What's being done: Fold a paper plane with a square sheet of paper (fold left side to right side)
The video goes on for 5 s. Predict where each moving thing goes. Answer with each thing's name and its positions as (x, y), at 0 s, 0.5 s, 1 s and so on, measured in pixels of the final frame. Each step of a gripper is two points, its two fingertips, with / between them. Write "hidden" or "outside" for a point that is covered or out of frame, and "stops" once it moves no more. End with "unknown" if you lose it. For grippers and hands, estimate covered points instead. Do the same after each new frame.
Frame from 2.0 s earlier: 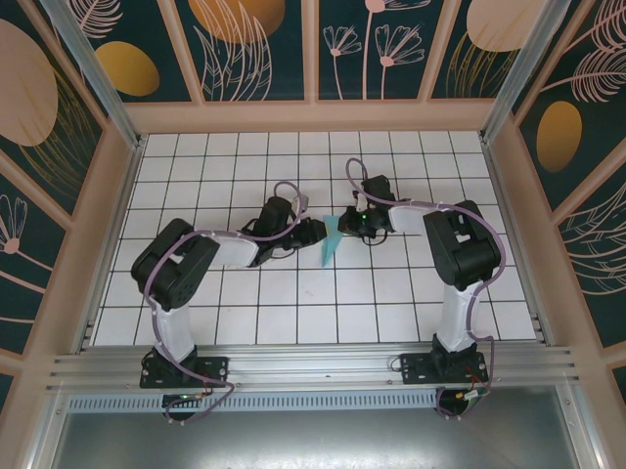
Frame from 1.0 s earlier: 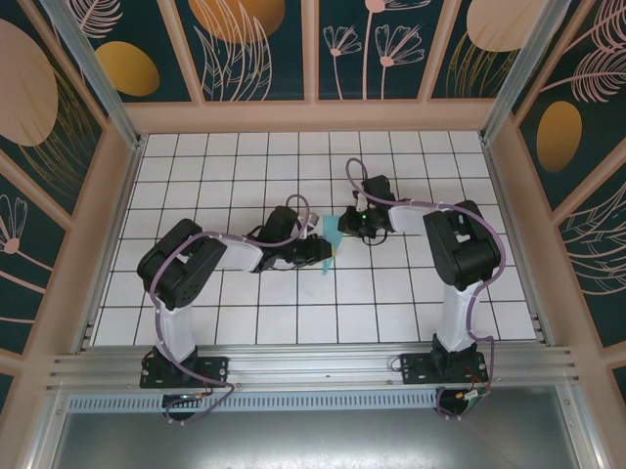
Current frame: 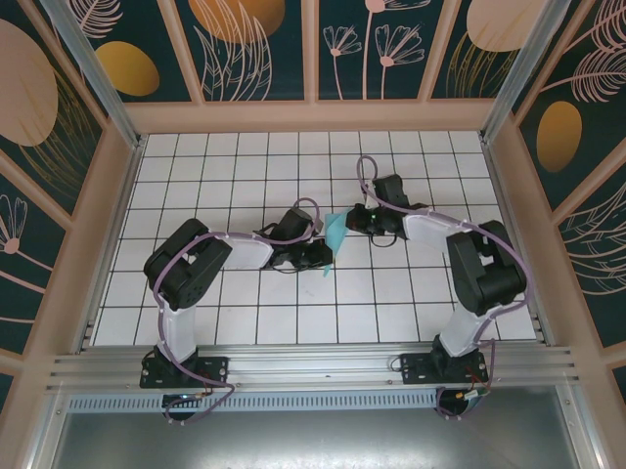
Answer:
robot's right gripper: (347, 222)/(348, 223) (333, 244)/(333, 244) (336, 240)/(336, 240) (339, 234)/(339, 234) (346, 222)/(346, 222) (352, 213)/(352, 213) (365, 201)/(365, 201) (341, 228)/(341, 228) (341, 233)/(341, 233) stops

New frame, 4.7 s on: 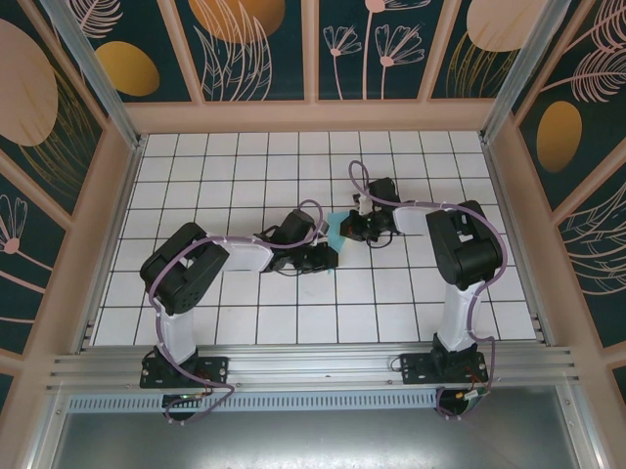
blue paper plane: (335, 234) (335, 234) (336, 234) (336, 234) (336, 234) (335, 235) (339, 232) (342, 230) (335, 234) (324, 240) (327, 241)
robot's left gripper: (335, 265)/(339, 264) (333, 269)/(336, 268) (331, 273)/(334, 273) (329, 270)/(331, 270) (337, 259)/(339, 259) (335, 270)/(337, 269) (329, 269)/(332, 269) (298, 229)/(306, 227) (282, 221)/(292, 219) (272, 216)/(283, 214) (263, 216)/(285, 211)
robot's right gripper: (340, 234)/(341, 234) (341, 234)/(341, 234) (341, 234)/(341, 234) (341, 234)/(341, 234) (341, 234)/(341, 234) (341, 234)/(341, 234) (342, 228)/(345, 229) (342, 219)/(361, 222) (344, 238)/(344, 238) (337, 244)/(337, 244) (345, 233)/(360, 235)

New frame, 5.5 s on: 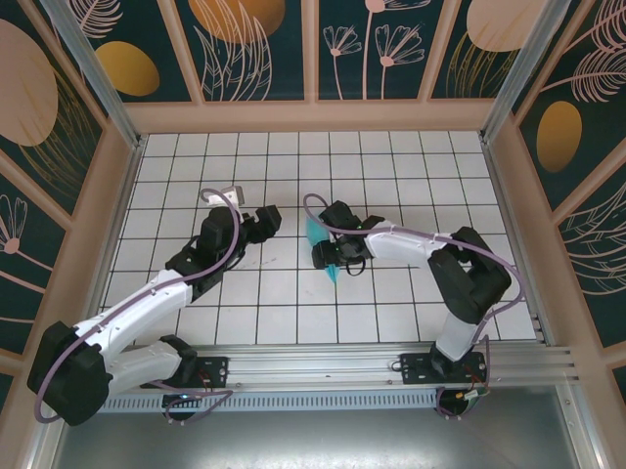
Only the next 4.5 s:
blue paper plane: (326, 241) (324, 240) (335, 203) (342, 184) (342, 190) stops
robot's left gripper: (248, 215)/(274, 209) (248, 216)/(273, 210) (245, 215)/(272, 209) (244, 216)/(272, 212) (245, 217)/(273, 212) (238, 210)/(269, 204) (195, 197)/(225, 184) (163, 222)/(197, 209) (166, 221)/(201, 214) (165, 215)/(200, 209)
robot's right gripper: (320, 260)/(340, 257) (325, 253)/(332, 252) (334, 215)/(334, 215) (344, 193)/(345, 193) (343, 200)/(347, 200) (339, 198)/(354, 196) (383, 193)/(417, 197) (422, 209)/(455, 218) (425, 215)/(458, 221) (424, 210)/(457, 215)

